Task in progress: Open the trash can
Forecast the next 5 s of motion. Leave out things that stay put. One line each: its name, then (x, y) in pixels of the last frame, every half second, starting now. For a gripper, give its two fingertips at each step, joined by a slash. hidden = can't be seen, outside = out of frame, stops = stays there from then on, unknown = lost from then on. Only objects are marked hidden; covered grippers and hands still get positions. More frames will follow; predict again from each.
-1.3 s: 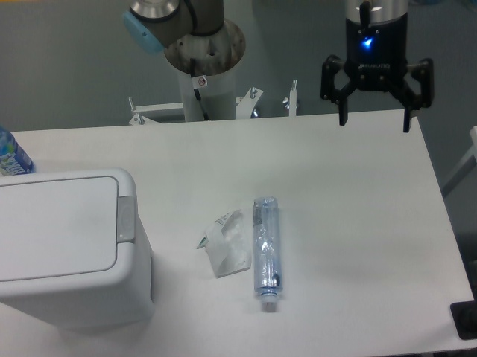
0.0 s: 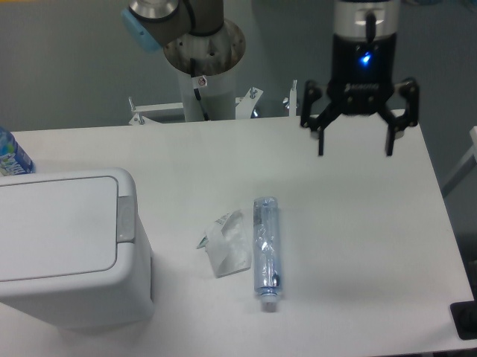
gripper: (388, 151)/(325, 152) (318, 182)/(255, 183) (259, 196)/(198, 199) (227, 209)/(167, 212) (209, 215)/(150, 217) (199, 217)/(140, 218) (189, 217)/(131, 219) (187, 220)/(130, 221) (187, 221)/(130, 222) stops

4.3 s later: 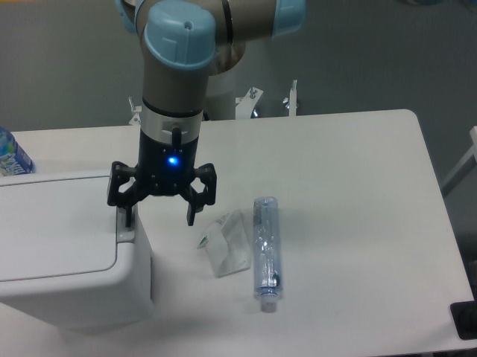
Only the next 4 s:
gripper: (188, 222)/(131, 223) (189, 222)/(131, 223) (189, 223)/(132, 224) (189, 223)/(133, 225) (190, 225)/(133, 227) (190, 225)/(131, 225) (258, 214)/(195, 221) (360, 181)/(297, 193) (409, 158)/(346, 164)

